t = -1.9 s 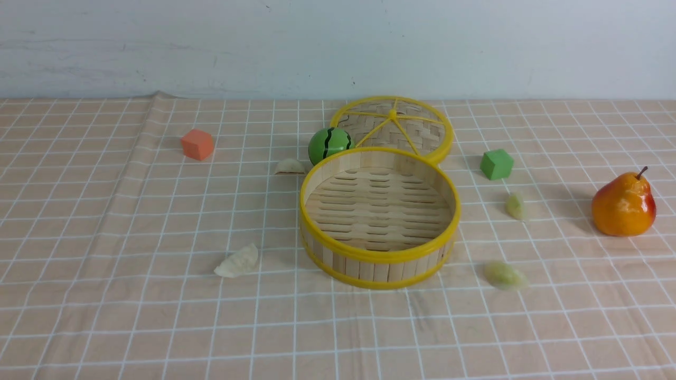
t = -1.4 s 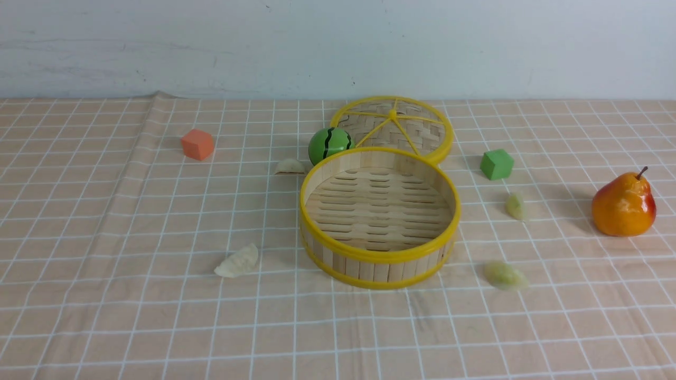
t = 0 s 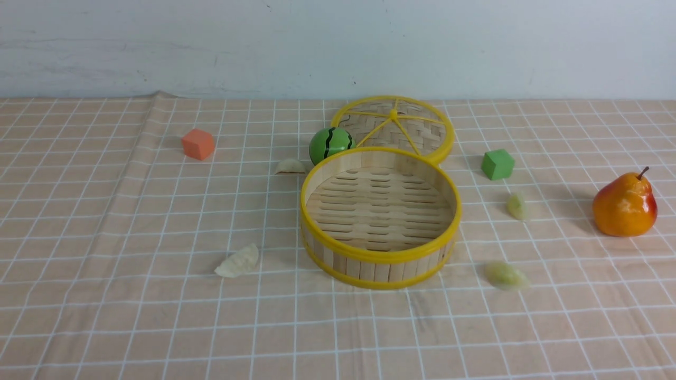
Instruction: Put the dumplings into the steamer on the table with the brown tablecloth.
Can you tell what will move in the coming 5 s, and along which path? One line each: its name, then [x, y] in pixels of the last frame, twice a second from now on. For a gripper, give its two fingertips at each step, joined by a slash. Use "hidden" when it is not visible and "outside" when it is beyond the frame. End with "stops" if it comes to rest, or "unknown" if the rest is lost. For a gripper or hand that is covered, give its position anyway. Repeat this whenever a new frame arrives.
white dumpling: [239, 262] [239, 262] [239, 262] [239, 262] [239, 262] [278, 231] [317, 200] [342, 183] [346, 186] stops
robot's left gripper: outside outside [147, 162]/[147, 162] [44, 194]/[44, 194] [239, 241]/[240, 241] [227, 251]/[261, 266] [266, 183]/[290, 186] [337, 182]/[358, 191] [265, 103]/[302, 105] [283, 125]/[298, 121] [275, 163]/[275, 163]
robot's right gripper: outside outside [637, 283]/[637, 283] [622, 295]/[622, 295] [613, 288]/[613, 288] [610, 289]/[611, 288] [606, 281]/[608, 281] [604, 281]/[606, 281] [594, 292]/[598, 291] [578, 309]/[583, 308] [576, 309]/[580, 308]

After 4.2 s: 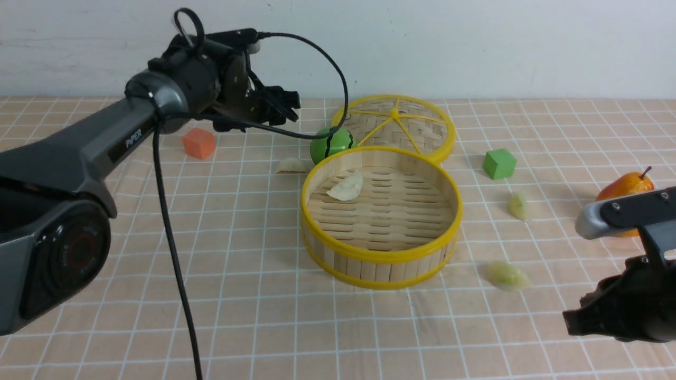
white dumpling: [289, 167] [289, 169] [289, 172] hidden [272, 188] [270, 188] [268, 188] [267, 184] [272, 178] [318, 205] [349, 228]
robot's left gripper: [248, 121]/[282, 117] [289, 147]/[290, 147] [271, 131]/[273, 131] [285, 169]/[309, 179] [261, 173]/[280, 180] [273, 151]/[273, 151] [253, 174]/[275, 176] [257, 158]/[271, 158] [260, 182]/[276, 182] [363, 181]/[381, 184] [340, 225]/[365, 233]
robot's right gripper: [584, 307]/[588, 306] [578, 309]/[582, 308] [575, 309]/[580, 308] [568, 322]/[574, 321] [564, 325]/[570, 324] [562, 325]/[568, 324] [561, 325]/[568, 324] [559, 325]/[566, 324] [558, 325]/[565, 324] [559, 327]/[567, 326] [570, 320]/[578, 317]

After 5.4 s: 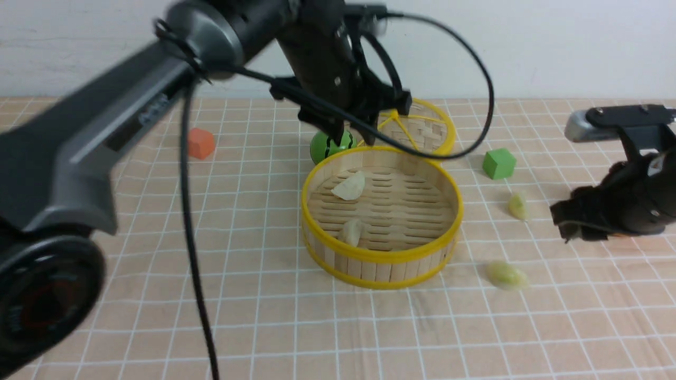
pale green dumpling: [517, 206] [518, 208] [501, 170] [425, 188] [405, 195] stops
pale green dumpling: [506, 275] [506, 275] [506, 275] [506, 275] [508, 277] [489, 248] [441, 194] [420, 224] stops
robot's left gripper: [342, 135]/[373, 140] [208, 138]/[219, 142] outside outside outside outside/[7, 307] outside/[13, 301] outside stops
robot's right gripper: [560, 232]/[592, 229] [504, 197]/[536, 192] [502, 183]/[517, 181] [394, 192]/[412, 184] [468, 224]/[498, 201] [493, 282]/[506, 272] [409, 184]/[422, 175] [428, 124]/[451, 112] [636, 9]/[638, 9] outside outside

